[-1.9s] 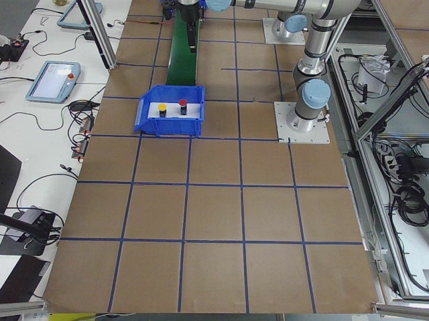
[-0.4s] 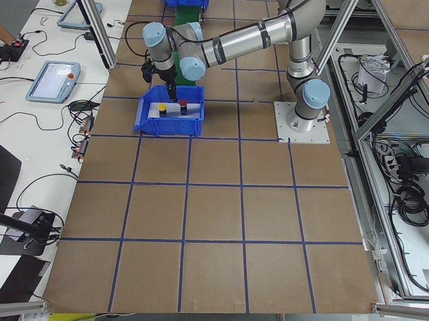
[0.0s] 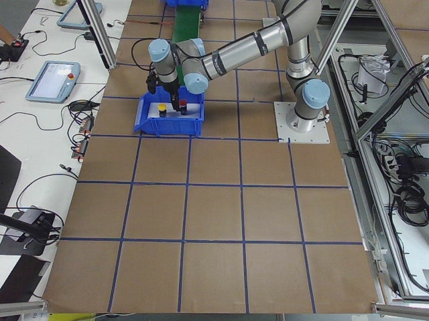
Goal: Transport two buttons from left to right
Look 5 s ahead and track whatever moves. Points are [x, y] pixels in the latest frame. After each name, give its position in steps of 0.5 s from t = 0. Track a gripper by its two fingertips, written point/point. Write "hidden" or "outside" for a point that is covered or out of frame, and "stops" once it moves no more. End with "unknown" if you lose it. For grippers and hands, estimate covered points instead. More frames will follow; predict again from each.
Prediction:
red push button: [183, 107] [183, 107] [183, 107] [176, 98] [169, 90] [168, 82] [173, 75] [177, 70] [178, 70] stops
robot's left gripper: [179, 111]/[177, 97] [184, 115]/[182, 101] [185, 115]/[182, 103] [182, 111]/[181, 105] [170, 100]/[169, 94] [167, 79]/[166, 73] [173, 74]/[173, 69] [177, 73]/[177, 69] [180, 76]/[180, 71] [177, 72]/[175, 61] [164, 86]/[163, 72]

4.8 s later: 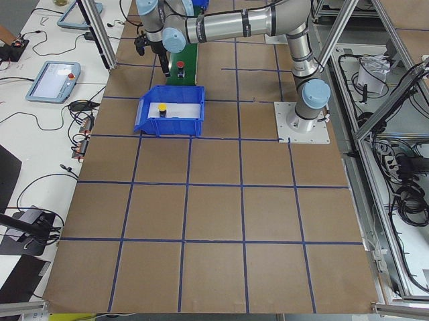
red push button: [180, 69] hidden hidden hidden hidden hidden [182, 59] [182, 58] [182, 56] stops
yellow push button: [162, 110] [162, 110] [162, 110] [162, 109] [161, 107] [160, 105] [162, 84] [167, 75] [173, 72] [178, 70] [178, 70]
robot's left gripper: [168, 76]/[166, 64] [160, 105]/[160, 90] [159, 117]/[161, 102] [161, 118]/[163, 104] [163, 115]/[164, 107] [161, 109]/[161, 102] [161, 90]/[162, 84] [170, 68]/[169, 62] [177, 68]/[176, 62] [179, 71]/[179, 66] [179, 72]/[178, 66]
robot's right gripper: [202, 0]/outside [201, 1]/outside [199, 3]/outside [199, 3]/outside outside outside outside outside [195, 1]/outside [195, 4]/[181, 2] [195, 5]/[181, 4]

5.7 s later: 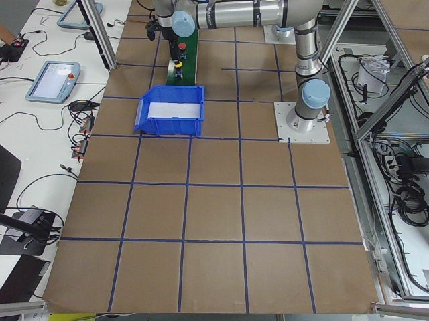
red push button: [182, 51] [182, 49] [182, 47] [183, 46] [183, 44] [183, 43] [183, 41] [183, 39] [183, 38] stops
yellow push button: [178, 70] [178, 67] [178, 65] [179, 64] [179, 62] [179, 60] [180, 58] [180, 57] [180, 55] [180, 53] [180, 52]
robot's left gripper: [178, 64]/[177, 52] [192, 56]/[192, 43] [202, 49]/[201, 37] stops

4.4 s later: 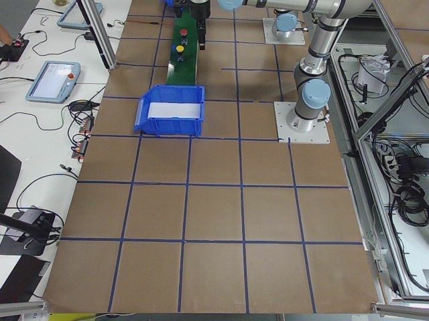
red push button: [184, 37] [184, 35] [184, 34] [184, 32] [184, 31] [184, 29] [185, 28] [185, 27] [185, 25] stops
yellow push button: [180, 54] [180, 52] [180, 50] [181, 49] [181, 47] [181, 45] [181, 44] [181, 42] [182, 41] stops

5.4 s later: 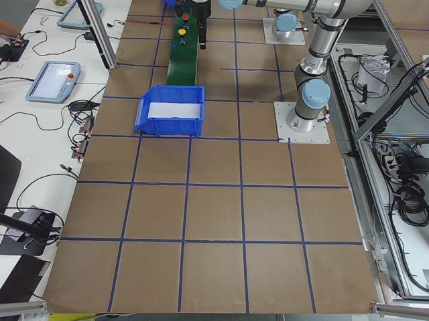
red push button: [186, 21] [186, 20] [186, 19] [186, 17] [186, 16] [186, 14] [186, 13] [186, 12] [187, 11] [187, 10] hidden
yellow push button: [182, 37] [182, 35] [182, 34] [182, 32] [182, 31] [183, 30] [183, 28] [183, 27] [183, 25] stops

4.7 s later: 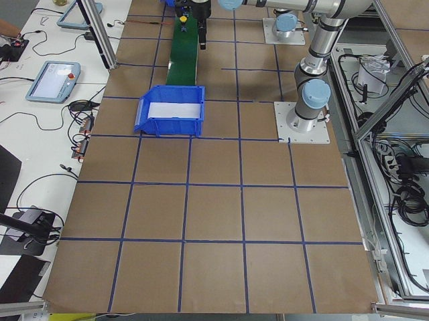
yellow push button: [183, 23] [183, 22] [184, 21] [184, 20] [184, 19] [184, 17] [184, 16] [184, 15] [185, 14] stops
robot's right gripper: [188, 13]/[182, 13] outside outside outside outside outside outside [188, 9]/[174, 8] [187, 13]/[174, 12] [188, 14]/[176, 14] [187, 15]/[181, 15]

